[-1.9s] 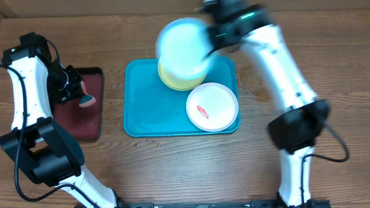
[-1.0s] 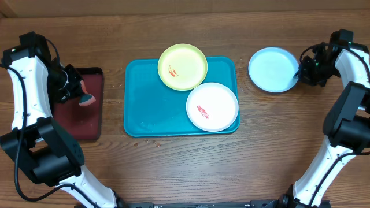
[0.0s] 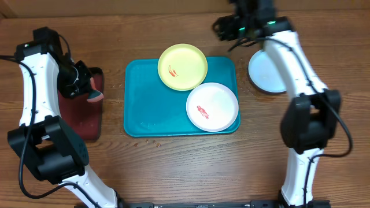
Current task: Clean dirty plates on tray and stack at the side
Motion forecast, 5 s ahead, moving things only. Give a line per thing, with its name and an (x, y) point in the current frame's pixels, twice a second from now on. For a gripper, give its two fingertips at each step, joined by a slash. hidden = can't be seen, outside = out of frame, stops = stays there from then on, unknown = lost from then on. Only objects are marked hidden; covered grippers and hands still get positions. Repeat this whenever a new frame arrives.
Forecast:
yellow plate: (183, 67) (183, 67) (182, 67) (175, 74) (160, 90) (158, 90) (158, 90) (155, 91) stops
orange and green sponge: (94, 93) (103, 89) (106, 88) (106, 88) (106, 88) (114, 86) (123, 84) (142, 91) (141, 99) (113, 104) (85, 108)
left gripper: (93, 87)/(90, 93) (102, 84)/(99, 90) (106, 83)/(102, 89) (106, 83)/(102, 89) (106, 83)/(102, 89) (114, 81)/(110, 87) (124, 79)/(119, 84) (144, 87)/(139, 91) (143, 96)/(137, 99) (115, 100)/(109, 104) (86, 104)/(81, 109)
right gripper: (215, 29)/(220, 36) (198, 56)/(203, 58) (199, 60)/(204, 62) (194, 67)/(199, 69) (179, 81)/(184, 83) (178, 82)/(183, 84) (177, 82)/(183, 84) (176, 84)/(181, 85) stops

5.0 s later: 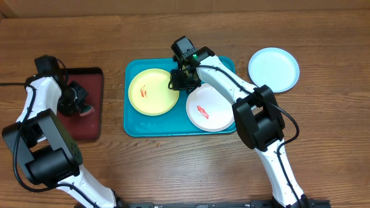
orange and green sponge: (85, 108) (84, 110) (82, 110) (82, 111) (75, 97) (91, 85) (139, 77) (158, 92) (142, 96) stops
left gripper: (86, 104)/(81, 109) (85, 105)/(80, 110) (84, 106)/(78, 111) (84, 106)/(78, 111) (76, 92)/(71, 97) (91, 81)/(87, 87) (139, 74)/(136, 79) (160, 88)/(154, 91) (145, 93)/(139, 94) stops

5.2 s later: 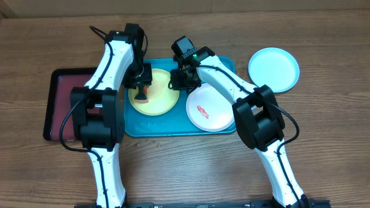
orange and green sponge: (142, 95) (141, 95) (152, 90) (148, 99) (135, 98) (158, 91) (148, 91) (145, 86) (156, 93) (152, 95) (148, 89)
left gripper: (145, 91)/(138, 91) (145, 91)/(138, 92) (154, 86)/(148, 88) (151, 96)/(145, 97) (138, 95)/(132, 96) (160, 89)/(154, 91) (151, 88)/(145, 90) (147, 83)/(141, 85) (158, 90)/(151, 92) (154, 92)/(148, 94) (151, 86)/(144, 87)

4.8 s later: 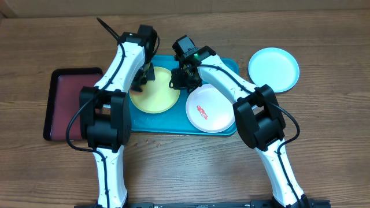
yellow plate: (155, 90) (156, 90) (155, 90) (163, 81) (157, 62) (148, 42) (156, 34) (209, 44) (267, 55) (286, 60) (281, 64)
orange and green sponge: (137, 88) (164, 91) (143, 90) (129, 77) (112, 78) (93, 83) stops
left gripper: (140, 85)/(134, 86) (166, 87)/(160, 89) (146, 87)/(139, 88) (131, 73)/(125, 76) (112, 73)/(108, 77) (91, 77)/(88, 83) stops
right gripper: (174, 84)/(179, 86) (174, 84)/(179, 86) (174, 84)/(179, 86) (178, 75)/(184, 76) (165, 57)/(171, 56) (148, 37)/(154, 34) (156, 32)/(161, 28) (224, 36)/(228, 38) (290, 53)/(294, 56) (294, 64)/(299, 66) (262, 68)/(268, 70)

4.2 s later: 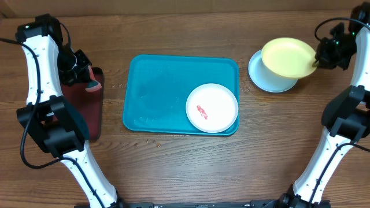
yellow plate: (290, 58) (284, 62) (278, 66) (274, 69) stops
white plate: (212, 108) (212, 108) (212, 108) (212, 108) (212, 108) (209, 106) (198, 96) (193, 92) (191, 92) (188, 90) (186, 89)
orange and green sponge: (92, 82) (92, 82) (92, 82) (92, 81) (92, 81) (93, 81) (93, 81) (95, 80) (95, 78) (91, 85) (84, 98)
left gripper: (91, 77)/(88, 82) (91, 77)/(88, 82) (91, 76)/(88, 82) (91, 76)/(88, 81) (91, 76)/(88, 81) (91, 76)/(88, 81) (92, 75)/(89, 81) (93, 74)/(90, 80) (94, 73)/(90, 78) (90, 80)/(86, 85) (85, 93)/(80, 98)
right gripper: (314, 61)/(317, 64) (281, 65)/(286, 68) (249, 69)/(255, 72) (222, 77)/(230, 79) (222, 95)/(230, 92) (222, 91)/(228, 88) (210, 90)/(220, 89) (209, 89)/(218, 89) (210, 88)/(217, 88) (208, 86)/(214, 87) (206, 85)/(212, 86)

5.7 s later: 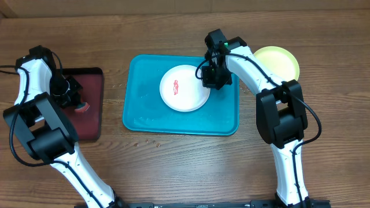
white plate: (185, 88) (184, 88) (184, 87) (175, 84) (165, 91) (165, 91) (166, 90) (168, 88) (170, 86) (173, 85) (175, 84)
orange and green sponge: (81, 106) (83, 107) (69, 87) (82, 83) (98, 69) (131, 66) (153, 70) (154, 77) (156, 84) (160, 86) (164, 86)
left gripper: (82, 101)/(76, 106) (83, 103)/(78, 107) (68, 82)/(64, 87) (80, 80)/(77, 86) (97, 67)/(94, 73) (130, 65)/(127, 70) (154, 68)/(150, 72) (156, 74)/(151, 77) (159, 81)/(153, 82) (163, 83)/(156, 84) (166, 83)/(160, 84)
right gripper: (205, 84)/(211, 85) (205, 84)/(211, 85) (205, 83)/(210, 84) (195, 80)/(201, 81) (184, 86)/(190, 87) (184, 86)/(190, 87) (185, 86)/(191, 87) (187, 84)/(193, 86) (189, 83)/(195, 84) (192, 82)/(198, 83) (194, 81)/(200, 83)

